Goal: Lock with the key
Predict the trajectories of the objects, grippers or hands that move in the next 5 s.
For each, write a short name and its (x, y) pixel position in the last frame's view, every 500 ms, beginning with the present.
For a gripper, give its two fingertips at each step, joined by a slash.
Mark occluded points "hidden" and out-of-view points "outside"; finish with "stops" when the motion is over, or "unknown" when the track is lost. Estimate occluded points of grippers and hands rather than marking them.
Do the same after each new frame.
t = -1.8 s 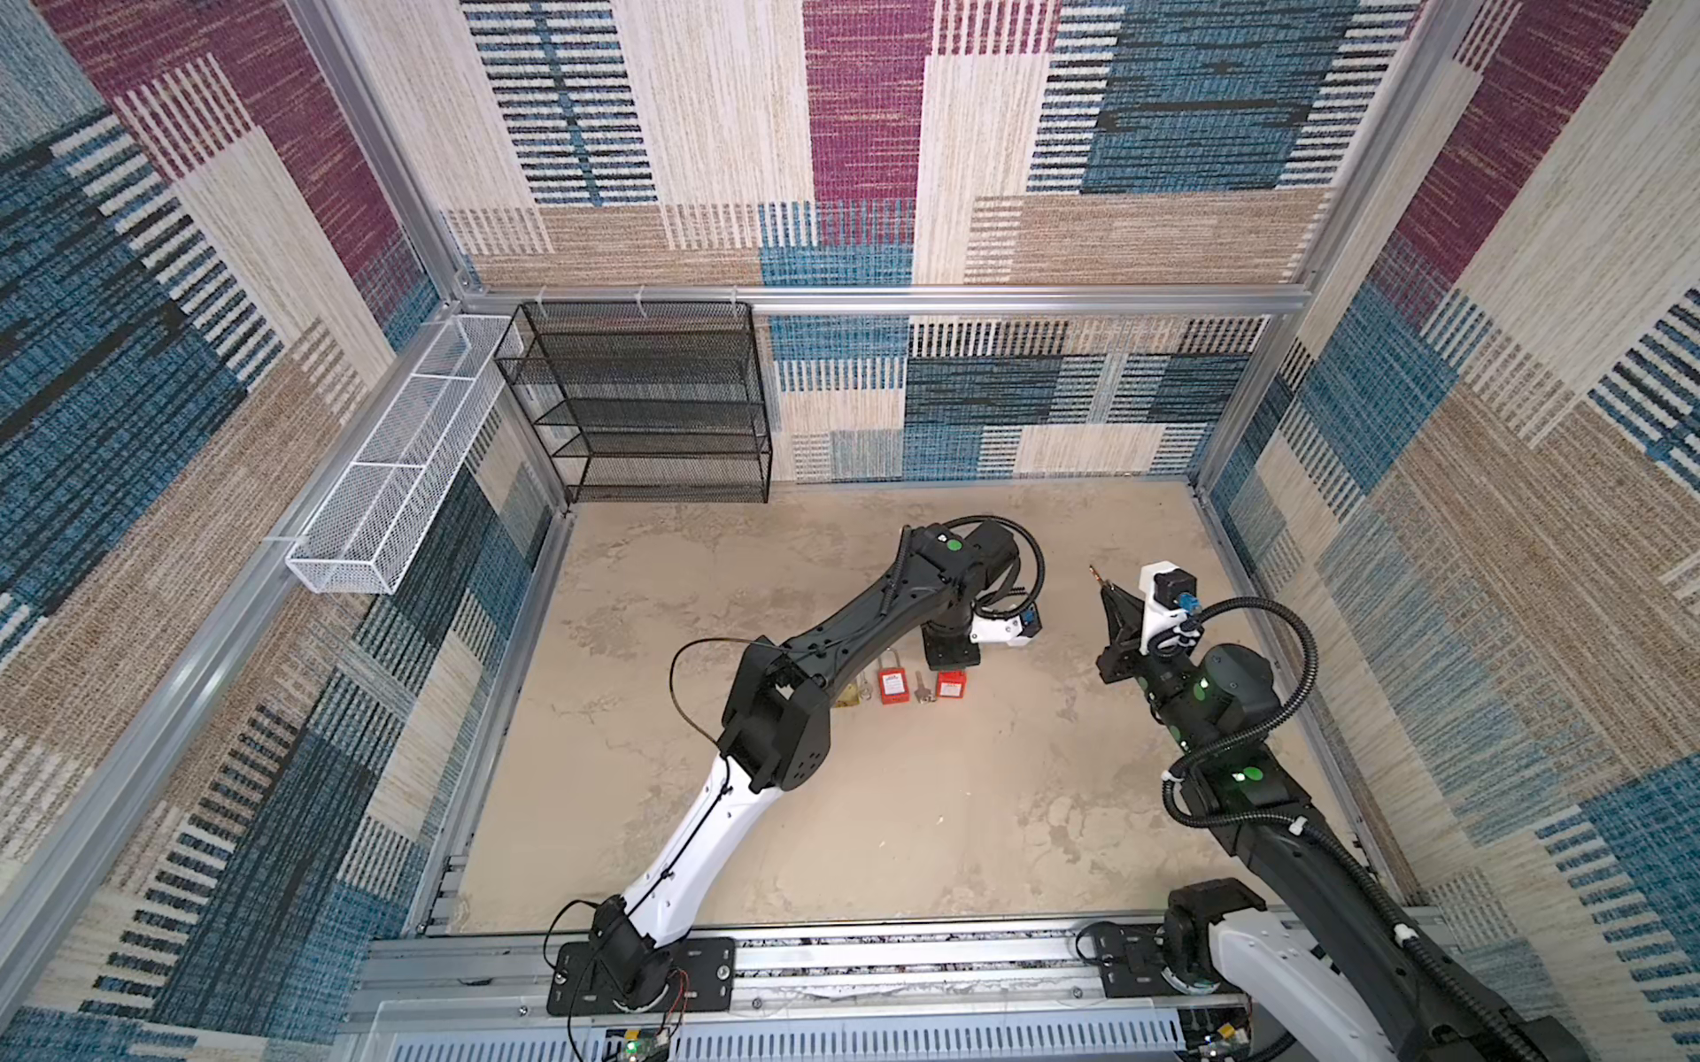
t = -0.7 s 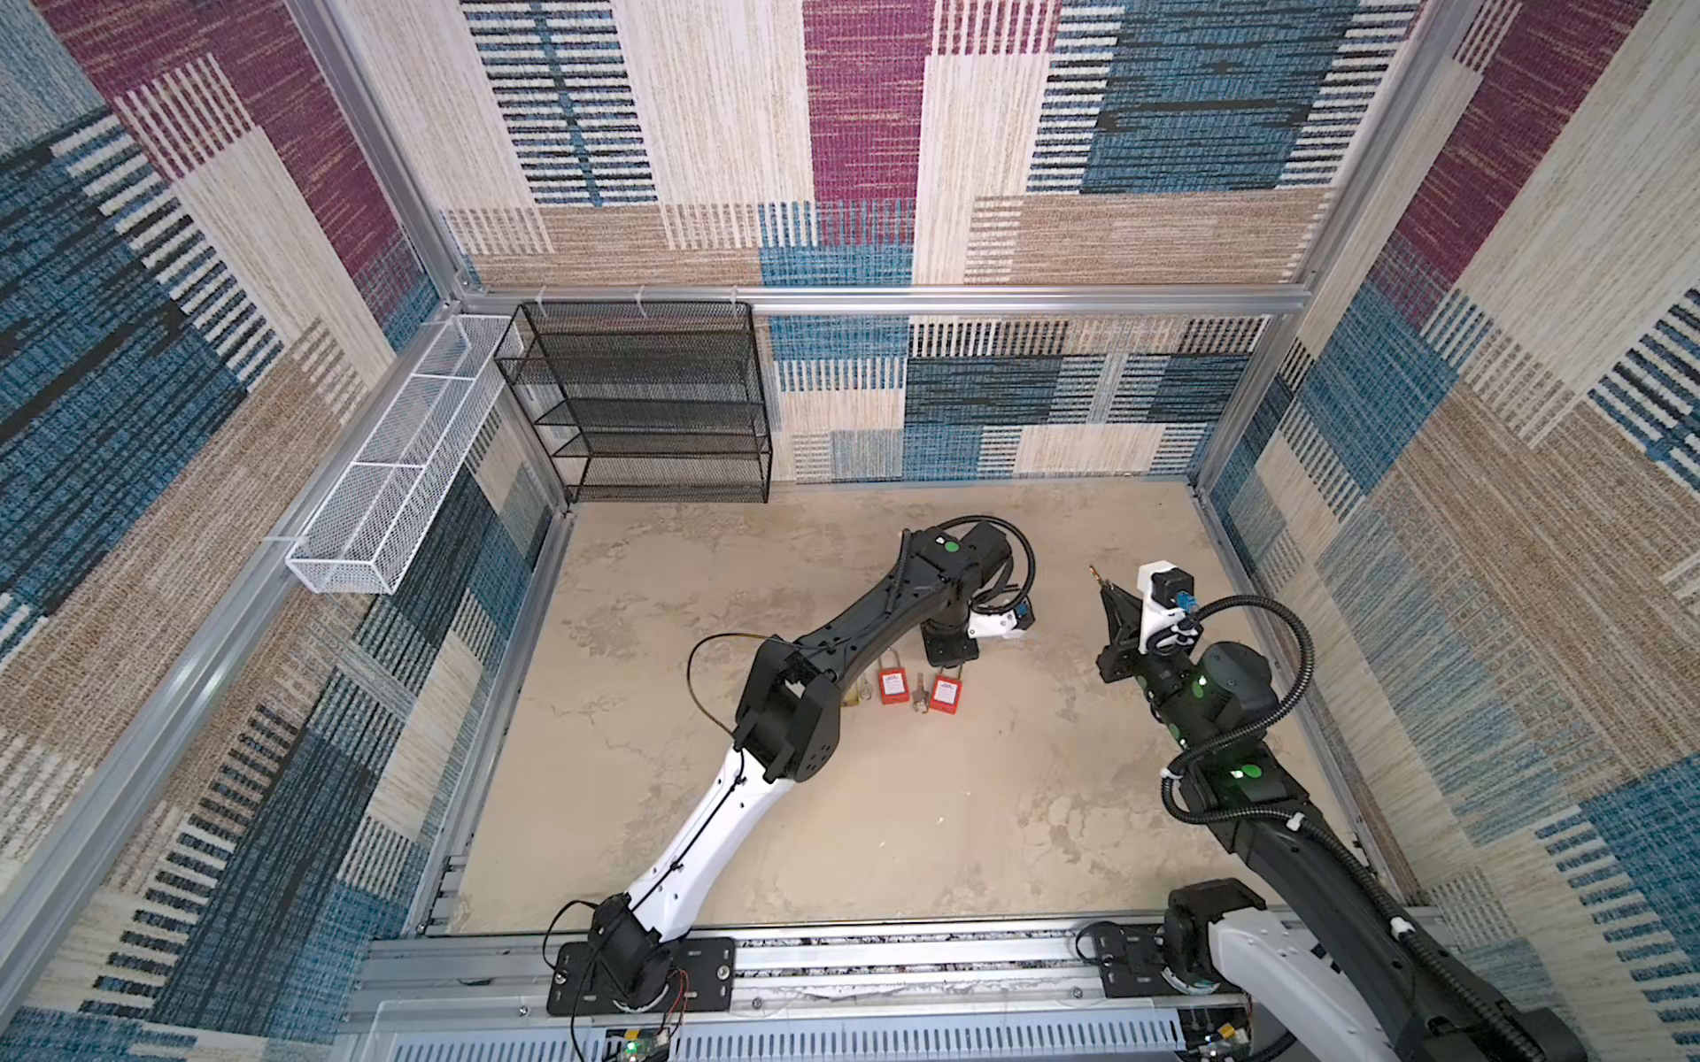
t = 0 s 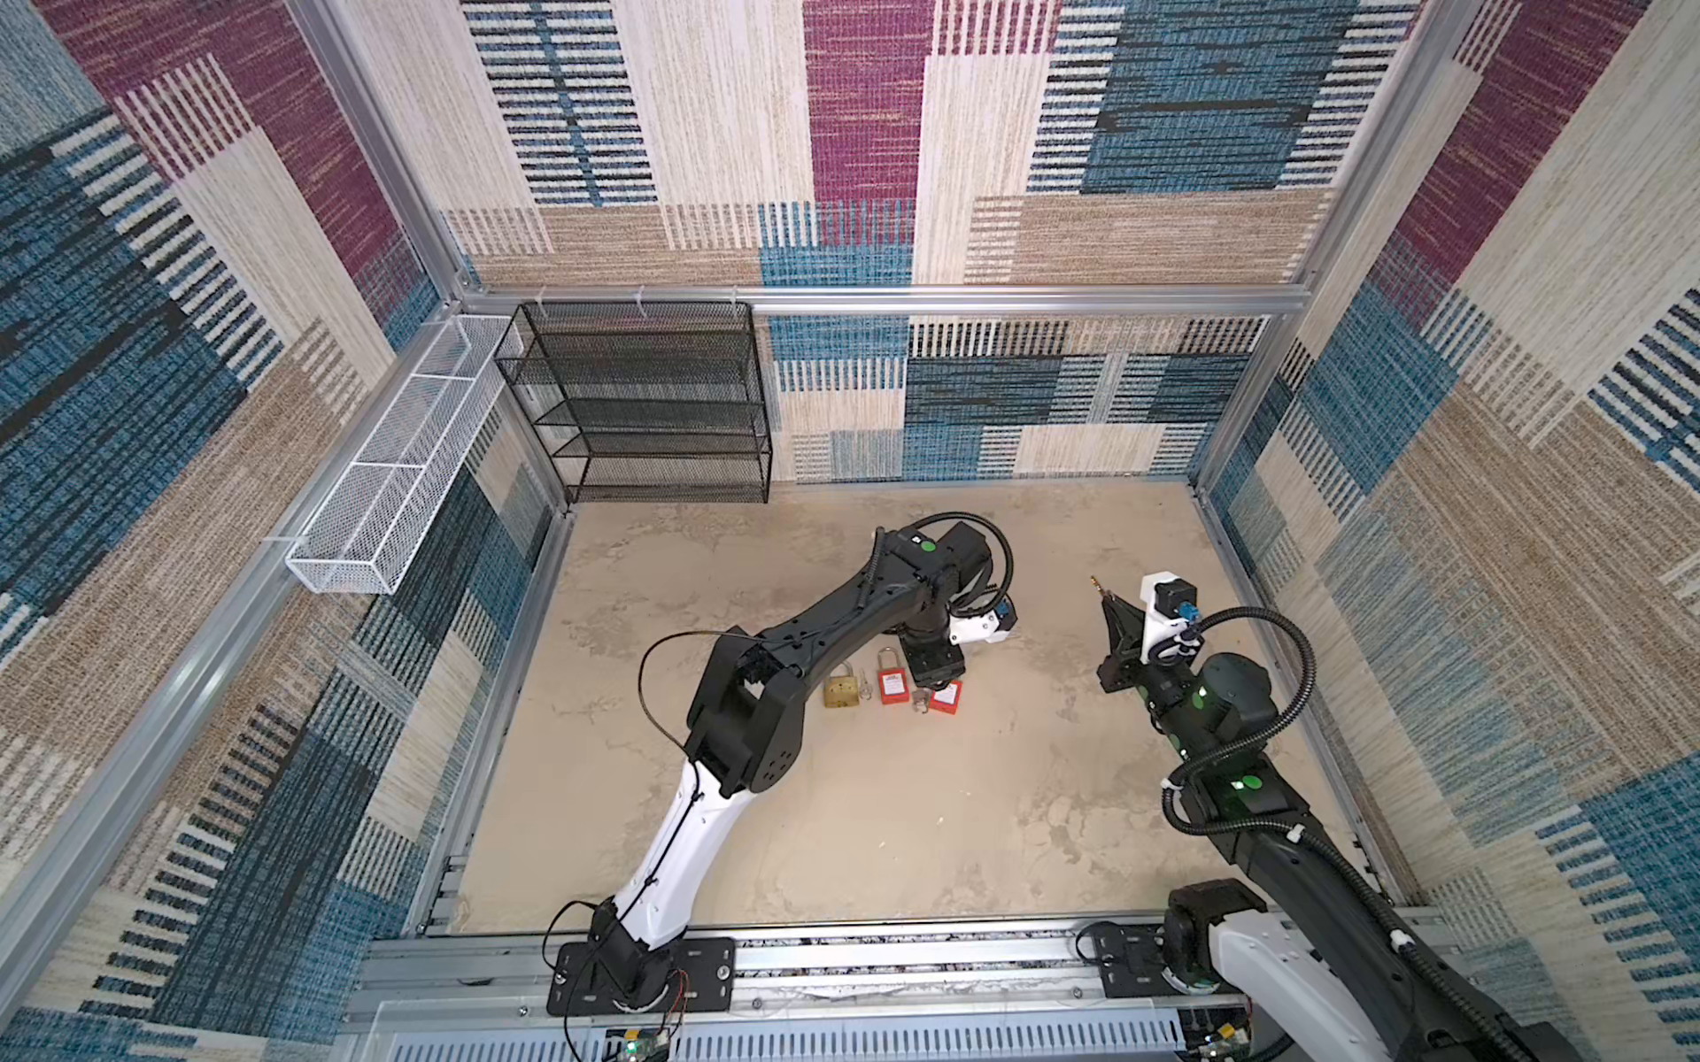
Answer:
small metal key: (1100, 589) (1100, 589) (1100, 589) (1100, 589) (1100, 589) (1100, 589) (1099, 591) (1087, 610) (1047, 657) (1010, 672) (993, 669)
robot's left gripper: (930, 657)/(942, 689) (927, 671)/(942, 705) (933, 670)/(948, 705) (929, 675)/(945, 710) (933, 673)/(948, 707) (937, 669)/(952, 704) (936, 664)/(953, 699) (921, 661)/(942, 696) (895, 684)/(918, 720) (885, 689)/(910, 723) (879, 691)/(904, 726)
robot's right gripper: (1105, 600)/(1108, 599) (1105, 601)/(1108, 600) (1105, 600)/(1108, 599) (1105, 601)/(1109, 600) (1105, 601)/(1109, 600) (1106, 601)/(1109, 600) (1106, 599)/(1109, 599) (1096, 612)/(1099, 611) (1057, 665)/(1059, 666) (1014, 674)/(1016, 675) (993, 673)/(994, 674)

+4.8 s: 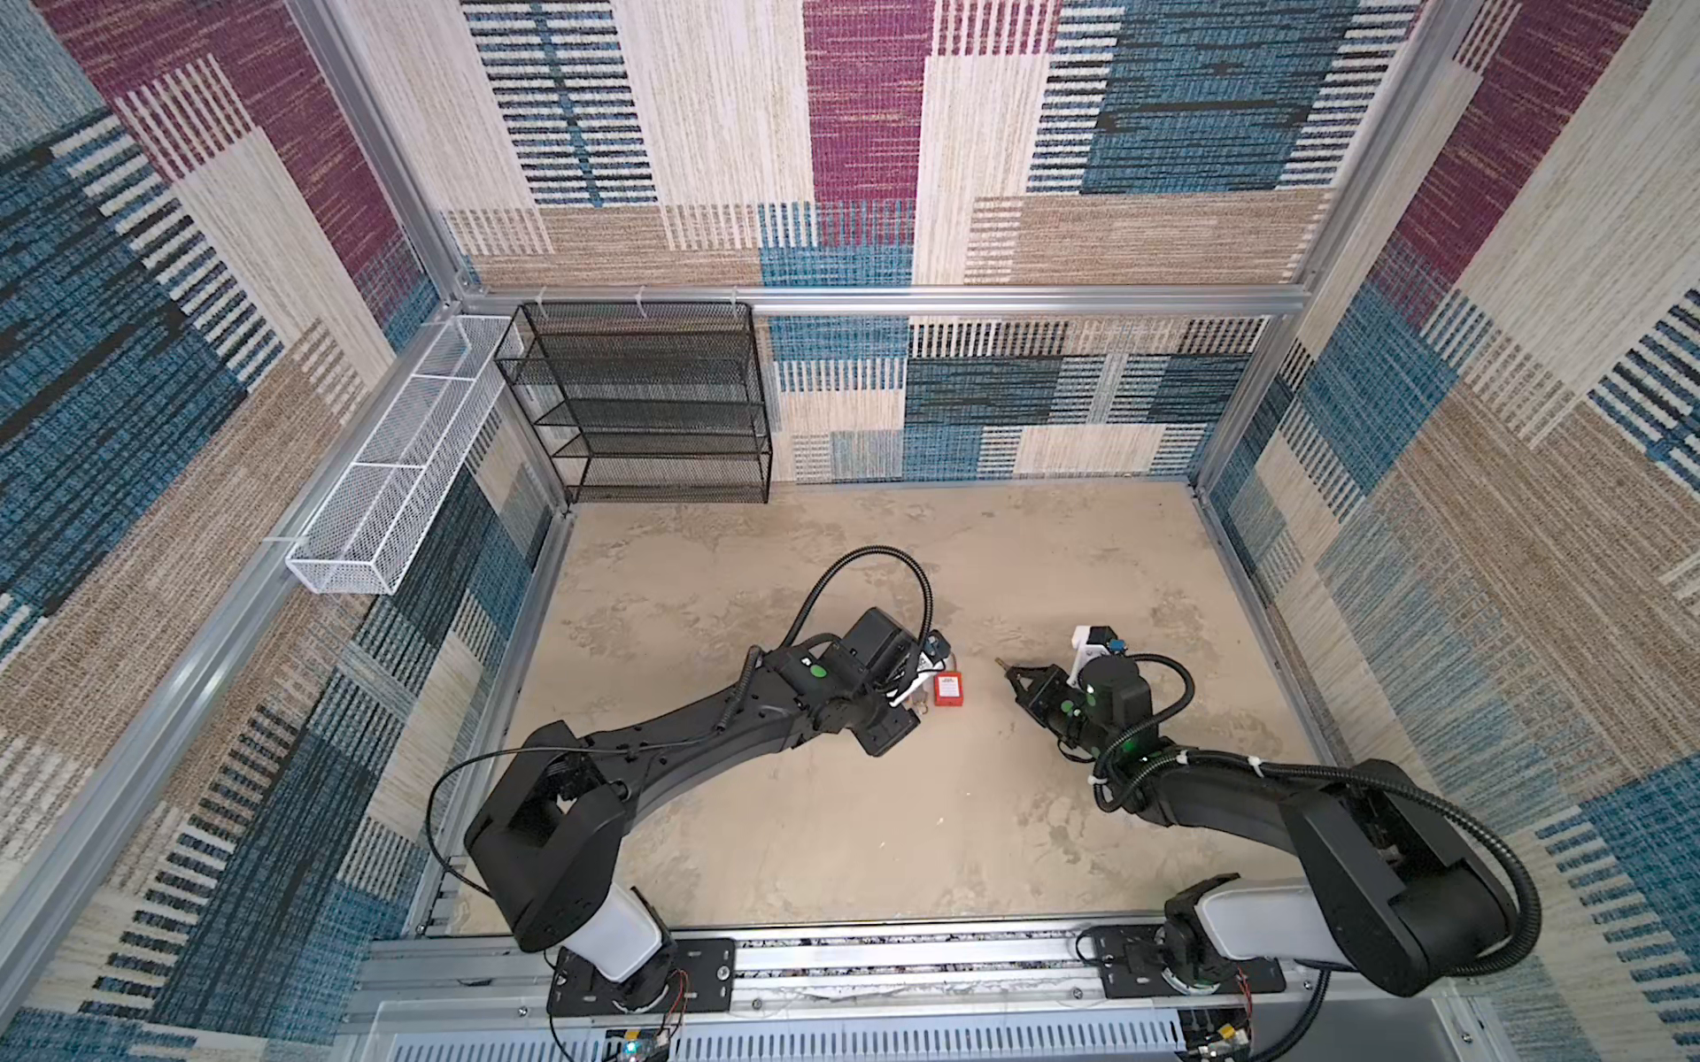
robot's left gripper: (880, 691)/(906, 725) (876, 693)/(902, 727) (873, 692)/(898, 726) (872, 690)/(897, 725) (870, 690)/(896, 725) (869, 691)/(895, 725) (866, 692)/(892, 727) (865, 692)/(892, 727) (826, 682)/(863, 717) (700, 649)/(766, 660) (643, 659)/(711, 657)
robot's right gripper: (1009, 672)/(1011, 674) (986, 675)/(987, 677) (983, 683)/(984, 684) (976, 675)/(990, 693) (983, 669)/(1015, 698) (979, 652)/(1011, 679) (965, 658)/(995, 684) (960, 666)/(989, 692) (987, 616)/(1031, 643) (1058, 581)/(1120, 598) (1151, 598)/(1218, 629)

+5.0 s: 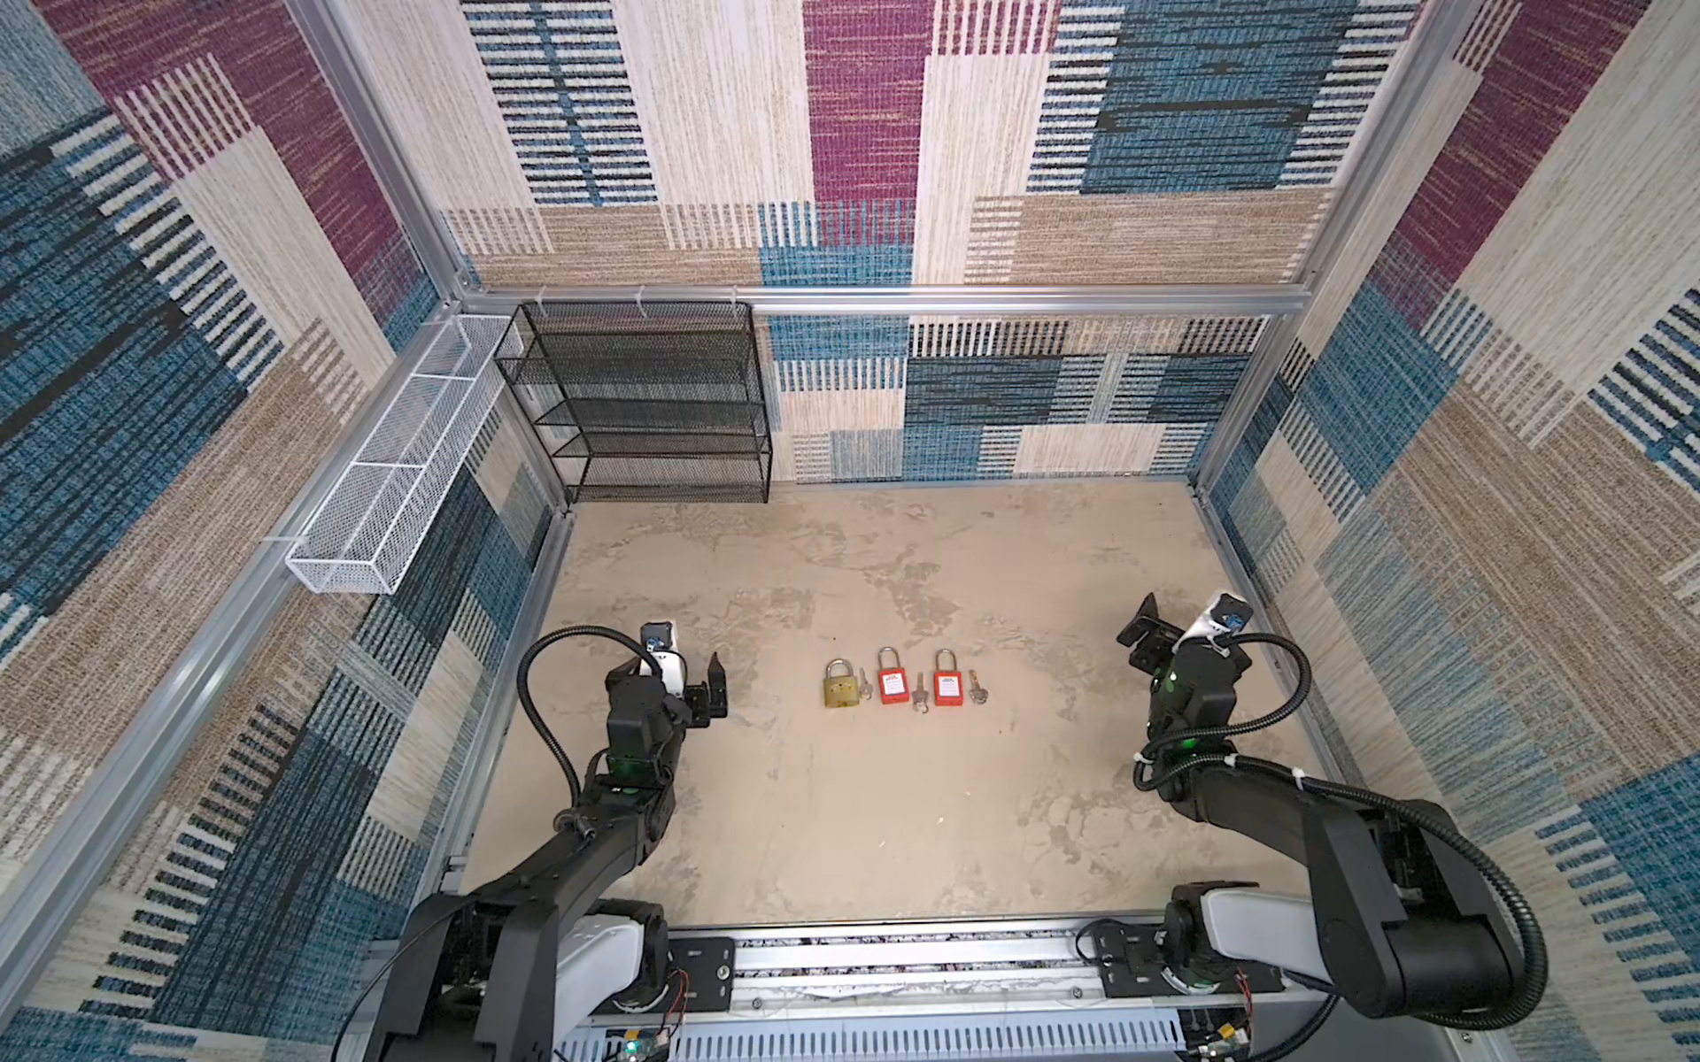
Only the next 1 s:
robot's left gripper: (643, 659)/(711, 657) (603, 672)/(668, 655) (641, 631)/(703, 629)
robot's right gripper: (1151, 598)/(1218, 629) (1142, 616)/(1212, 640) (1110, 613)/(1180, 622)

